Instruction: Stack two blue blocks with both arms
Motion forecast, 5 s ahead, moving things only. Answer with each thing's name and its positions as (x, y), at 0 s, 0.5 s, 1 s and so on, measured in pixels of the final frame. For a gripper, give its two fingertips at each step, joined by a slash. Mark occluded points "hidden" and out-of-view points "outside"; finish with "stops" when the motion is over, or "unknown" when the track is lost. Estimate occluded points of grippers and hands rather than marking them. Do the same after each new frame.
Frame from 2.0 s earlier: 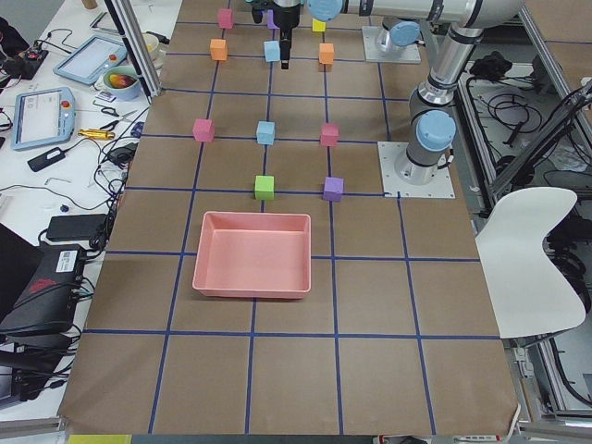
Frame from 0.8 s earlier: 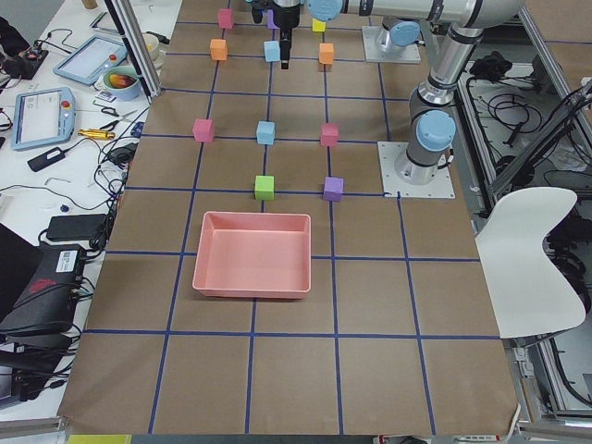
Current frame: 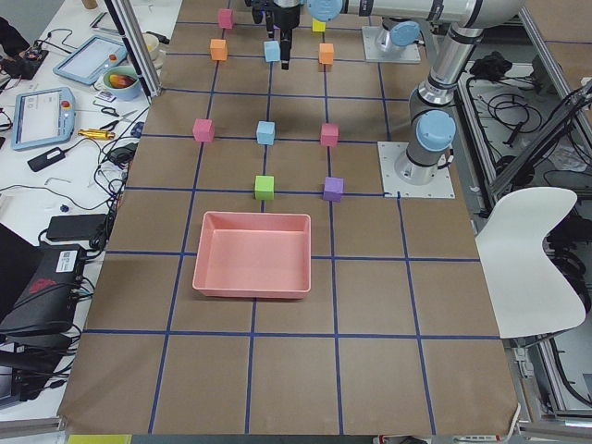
light blue block: (272, 51) (272, 51) (271, 50) (270, 49) (258, 54) (242, 62) (227, 69) (228, 75) (230, 82) stops
left gripper: (271, 40)/(271, 31) (271, 49)/(271, 41) (271, 50)/(271, 42) (272, 51)/(272, 44) (261, 57)/(261, 49) (244, 64)/(244, 56) (229, 72)/(229, 64) (230, 79)/(230, 70) (231, 85)/(232, 76) (235, 82)/(235, 73) (242, 56)/(242, 48)
right gripper: (285, 69)/(285, 59) (285, 69)/(285, 59) (285, 69)/(285, 59) (285, 69)/(285, 59) (285, 69)/(285, 59) (285, 69)/(285, 59) (285, 69)/(285, 59) (285, 69)/(285, 59) (285, 69)/(285, 59) (281, 75)/(281, 65) (269, 95)/(269, 85)

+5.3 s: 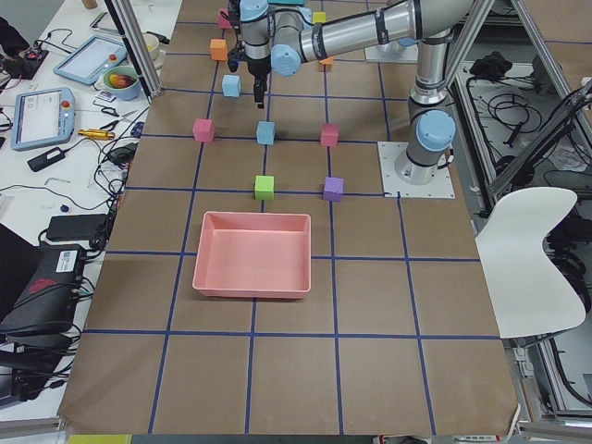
light blue block: (265, 132) (264, 132) (263, 132) (260, 127) (244, 107) (228, 86) (224, 78) (227, 75) stops
right gripper: (261, 108)/(261, 97) (262, 119)/(261, 108) (263, 129)/(262, 119) (260, 134)/(260, 124) (244, 113)/(244, 103) (228, 92)/(228, 83) (224, 83)/(224, 74) (227, 80)/(226, 71) stops

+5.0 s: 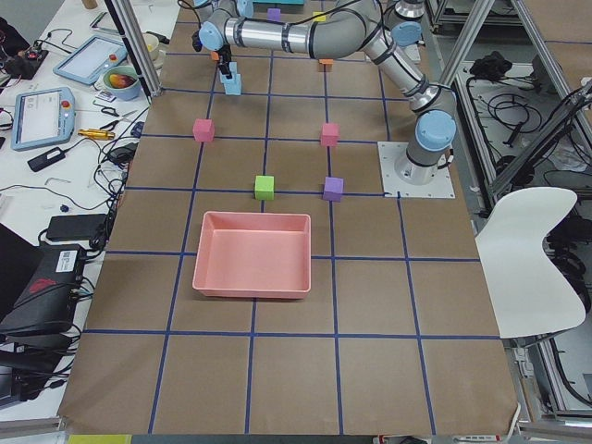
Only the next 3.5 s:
right gripper: (229, 79)/(228, 69) (231, 75)/(230, 65) (232, 71)/(232, 61) (242, 62)/(242, 52) (259, 48)/(259, 38) (278, 41)/(278, 31) (290, 56)/(289, 46) (288, 65)/(288, 55)

